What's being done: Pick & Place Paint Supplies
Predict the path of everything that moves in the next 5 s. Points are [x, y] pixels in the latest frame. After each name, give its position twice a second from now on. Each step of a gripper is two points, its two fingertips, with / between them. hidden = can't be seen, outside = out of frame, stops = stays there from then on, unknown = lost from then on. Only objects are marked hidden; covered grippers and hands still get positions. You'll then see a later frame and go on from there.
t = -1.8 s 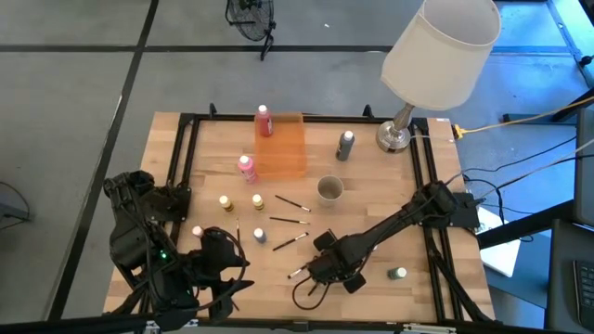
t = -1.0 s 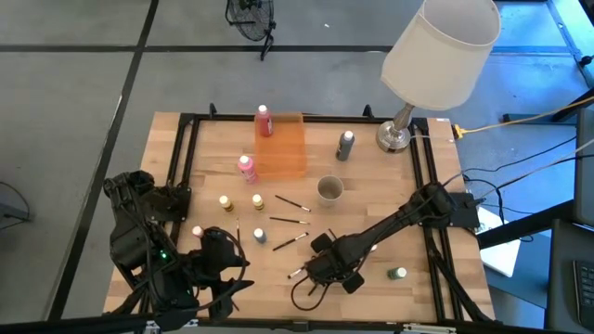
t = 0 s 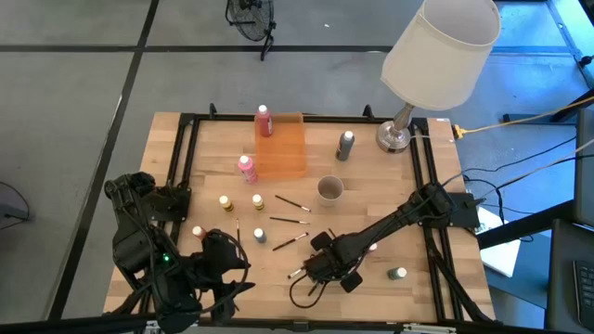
black paintbrush: [318, 283] [318, 283] [317, 281] [314, 277] [315, 276] [319, 277] [314, 263] [308, 244] [309, 215] [320, 172] [342, 128]
robot's right gripper: [337, 268]/[333, 262] [337, 268]/[333, 262] [336, 267]/[334, 264] [335, 266]/[335, 265] [335, 266]/[335, 266] [340, 265]/[340, 265] [343, 258]/[343, 258] [330, 246]/[330, 246] [329, 205]/[329, 205] [339, 146]/[339, 146] [367, 118]/[367, 118]

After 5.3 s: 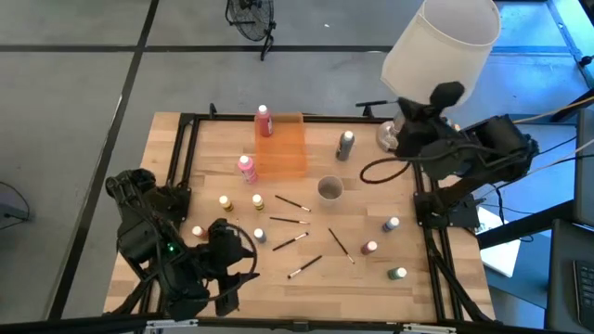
black paintbrush: [381, 102] [374, 110] [362, 145] [358, 160] [357, 172] [350, 176] [343, 180] [339, 184] [338, 186] stops
robot's left gripper: [256, 255]/[259, 273] [263, 244]/[267, 261] [268, 230]/[274, 246] [293, 212]/[304, 226] [317, 230]/[328, 243] [312, 251]/[321, 266] [306, 257]/[316, 273] [306, 258]/[315, 275] [306, 261]/[315, 278] stops
robot's right gripper: [401, 99]/[401, 99] [392, 105]/[392, 105] [379, 133]/[379, 133] [377, 148]/[377, 148] [376, 145]/[376, 145] [364, 152]/[364, 152] [358, 162]/[358, 162] [355, 166]/[355, 166] [356, 167]/[355, 167] [356, 169]/[350, 166] [367, 160]/[361, 153]

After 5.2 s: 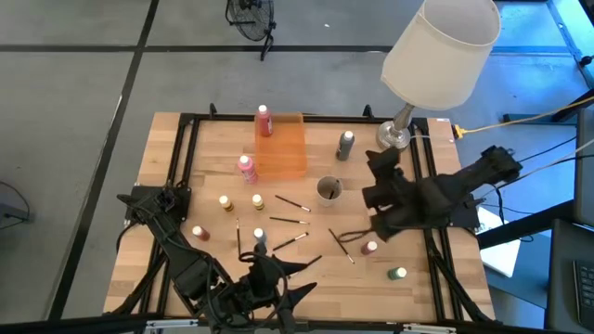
robot's left gripper: [307, 266]/[316, 283] [318, 274]/[325, 288] [302, 255]/[308, 268] [262, 187]/[274, 191] [261, 166]/[272, 171] [253, 137]/[265, 141] [247, 132]/[258, 138] [223, 153]/[234, 156] [228, 155]/[239, 159] stops
robot's right gripper: [369, 161]/[368, 152] [378, 206]/[380, 191] [398, 272]/[391, 258] [397, 253]/[390, 238] [393, 234]/[389, 219] [390, 216]/[388, 202] [388, 211]/[387, 196] [382, 207]/[381, 192] stops

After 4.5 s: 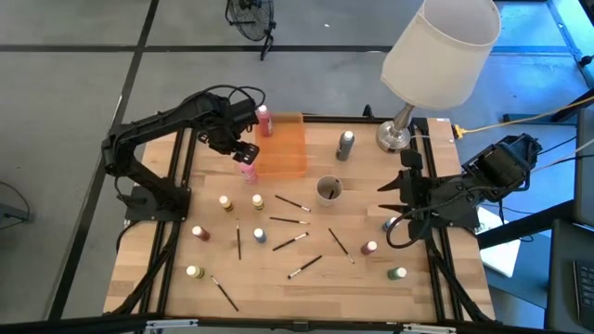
robot's left gripper: [230, 154]/[242, 160] [226, 154]/[241, 163] [234, 150]/[249, 158] [237, 155]/[252, 163] stops

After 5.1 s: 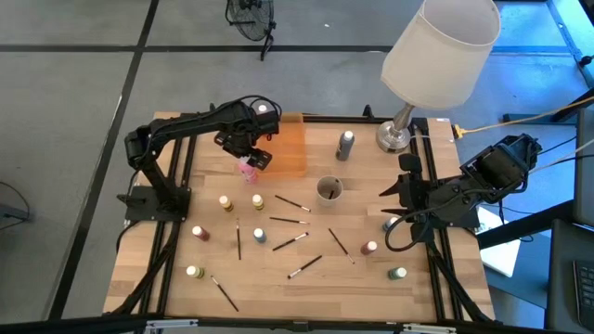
pink paint bottle: [247, 170] [247, 170] [247, 170] [247, 170] [247, 170] [247, 170] [247, 170] [243, 171] [244, 159] [249, 145] [257, 126]
robot's left gripper: [238, 157]/[250, 164] [240, 157]/[252, 164] [238, 157]/[250, 165] [238, 157]/[250, 164] [239, 158]/[250, 164] [240, 162]/[249, 167] [242, 162]/[248, 166] [237, 162]/[243, 165] [239, 151]/[245, 155] [241, 139]/[247, 142] [240, 116]/[246, 120]

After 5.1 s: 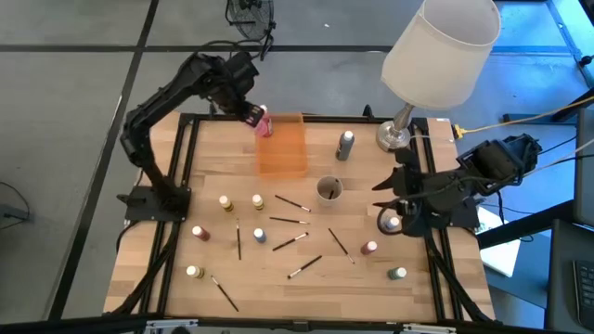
pink paint bottle: [259, 122] [276, 110] [278, 113] [279, 116] [279, 118] [279, 120] stops
robot's left gripper: [242, 114]/[248, 118] [262, 101]/[267, 105] [266, 102]/[271, 106] [271, 104]/[275, 108] [272, 104]/[276, 109] [272, 107]/[276, 112] stops
robot's right gripper: [373, 204]/[373, 189] [371, 197]/[371, 183] [369, 191]/[370, 178] [367, 192]/[369, 178] [365, 189]/[367, 176] stops

